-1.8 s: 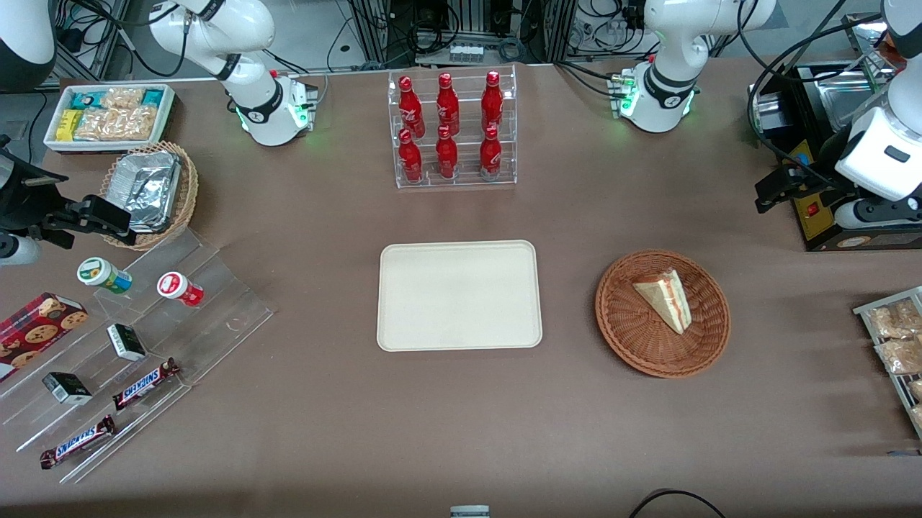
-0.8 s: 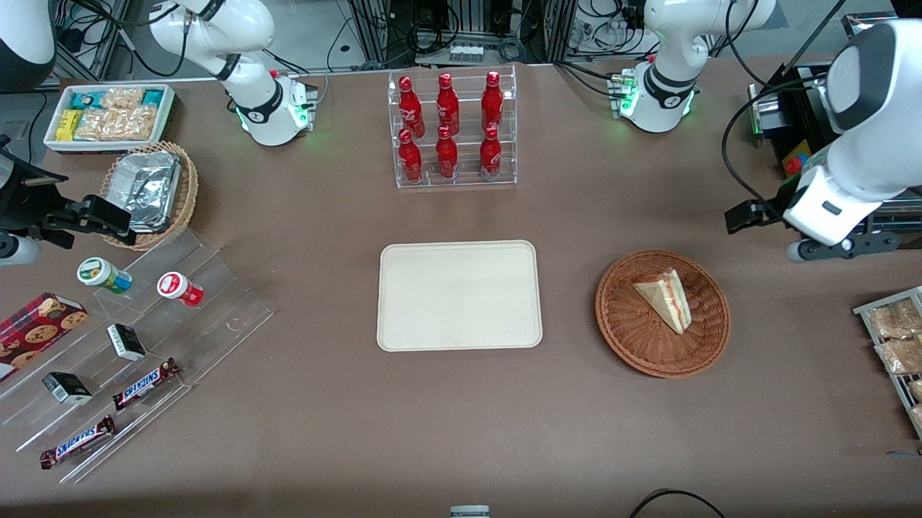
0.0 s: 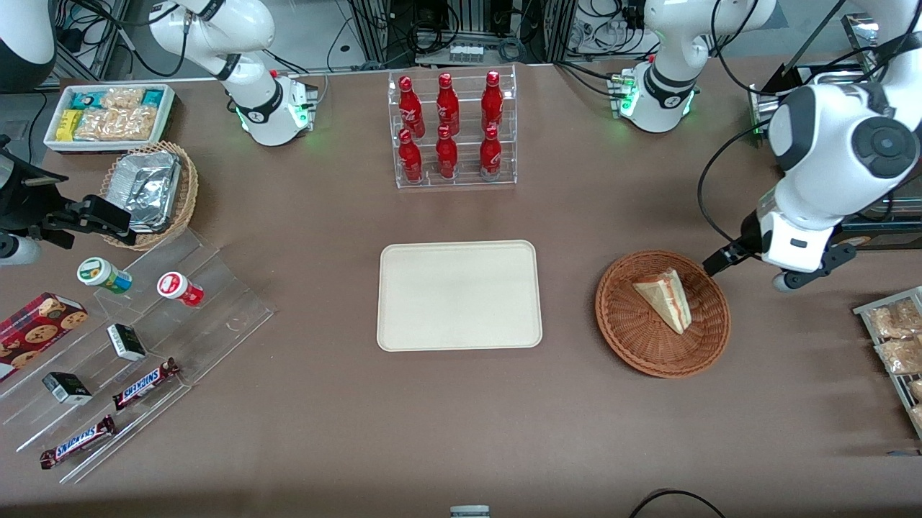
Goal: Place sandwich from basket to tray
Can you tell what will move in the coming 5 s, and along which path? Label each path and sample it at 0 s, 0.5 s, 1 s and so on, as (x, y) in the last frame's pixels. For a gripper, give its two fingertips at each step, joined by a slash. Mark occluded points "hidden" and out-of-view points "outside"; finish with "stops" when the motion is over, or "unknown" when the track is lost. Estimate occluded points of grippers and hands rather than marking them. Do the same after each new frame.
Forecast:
triangular sandwich: (664, 299) (664, 299) (664, 299) (664, 299) (664, 299) (664, 299) (665, 299) (681, 295) (672, 288) (618, 275) (571, 271)
gripper: (709, 272)/(746, 251) (691, 277)/(725, 255) (676, 285)/(709, 264) (667, 289)/(699, 268) (657, 296)/(687, 275) (653, 297)/(680, 278) (659, 293)/(669, 285) (678, 284)/(685, 280) (671, 270)/(678, 267) (617, 249)/(625, 248) (568, 243)/(576, 242)

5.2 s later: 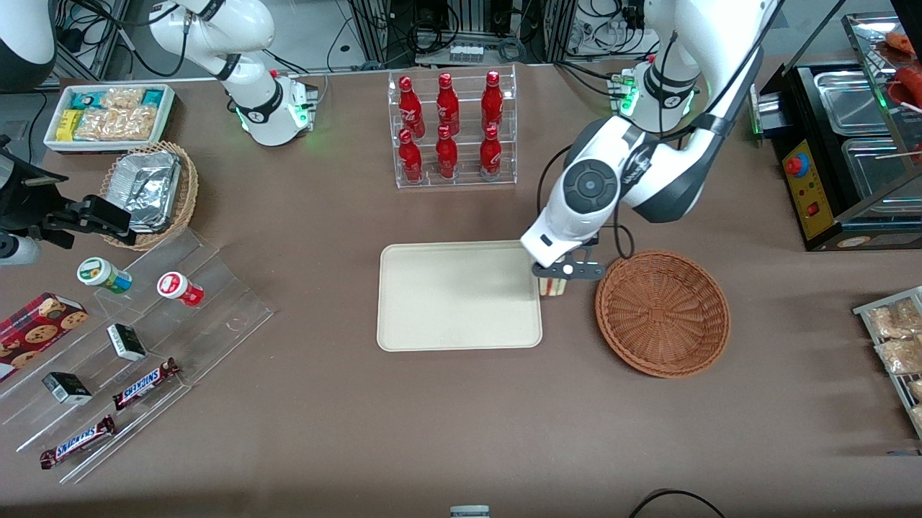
triangular sandwich: (552, 272) (514, 273) (503, 286) (494, 294) stops
gripper: (553, 246)/(560, 246) (519, 249)/(526, 250) (508, 268)/(514, 269) (497, 279)/(503, 279) (492, 283)/(498, 283) (490, 285)/(497, 285) (485, 285)/(501, 285) (473, 287)/(511, 284) (470, 294)/(509, 288) (472, 305)/(513, 297) (507, 310)/(553, 299)

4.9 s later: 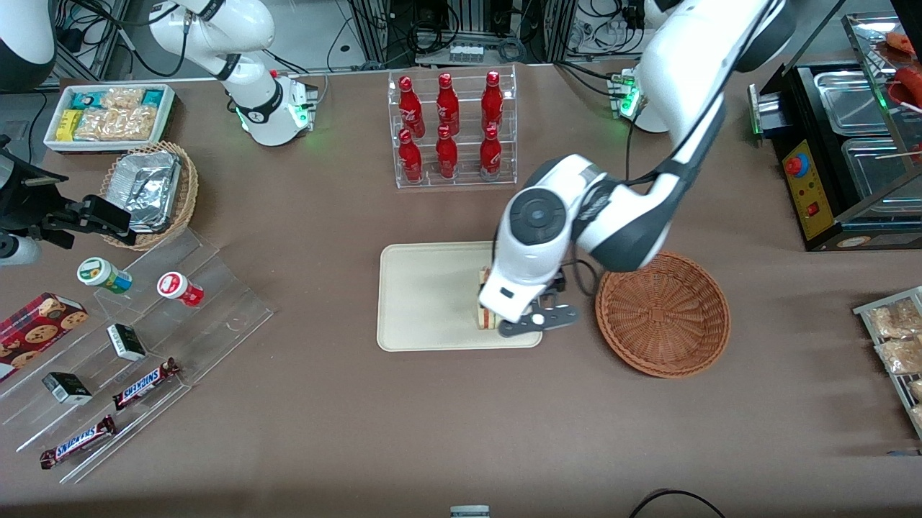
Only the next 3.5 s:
gripper: (499, 307)/(543, 297) (575, 321)/(624, 307) (660, 317)/(713, 303) (716, 280)/(776, 266) (776, 232)/(842, 215) (781, 194)/(850, 179) (777, 161)/(840, 151) (759, 166)/(820, 159)

